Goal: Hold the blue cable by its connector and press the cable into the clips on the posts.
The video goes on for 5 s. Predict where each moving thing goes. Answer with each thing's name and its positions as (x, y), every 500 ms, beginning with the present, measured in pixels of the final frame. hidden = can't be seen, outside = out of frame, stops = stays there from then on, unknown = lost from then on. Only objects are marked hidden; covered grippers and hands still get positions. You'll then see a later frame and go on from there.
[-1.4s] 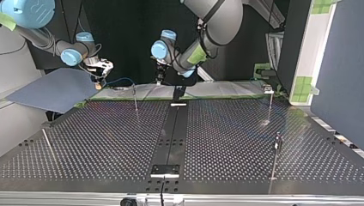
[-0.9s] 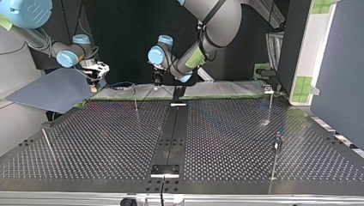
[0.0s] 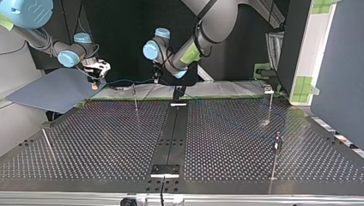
blue cable: (204, 104) (204, 105) (204, 106) (204, 107) (203, 112) (202, 116) stops
robot's left gripper: (156, 82) (153, 86) (155, 85) (155, 83) (156, 87) (155, 100) (159, 104) (160, 106) (160, 103) (157, 100) (153, 87)
robot's right gripper: (97, 85) (94, 86) (94, 87) (95, 87) (96, 88) (94, 91) (101, 93) (96, 101) (100, 100) stops

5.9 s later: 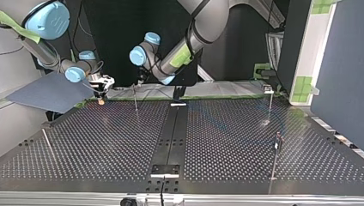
robot's left gripper: (142, 83) (134, 80) (135, 79) (135, 81) (137, 80) (133, 79) (128, 79) (128, 82) (129, 77) (131, 74) (139, 69)

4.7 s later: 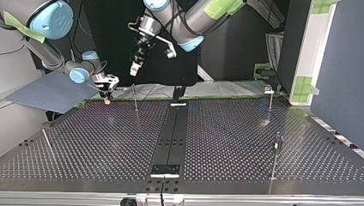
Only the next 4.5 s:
robot's left gripper: (134, 72) (144, 68) (158, 62) (170, 49) (178, 41) stops
robot's right gripper: (110, 100) (110, 100) (103, 104) (99, 108) stops

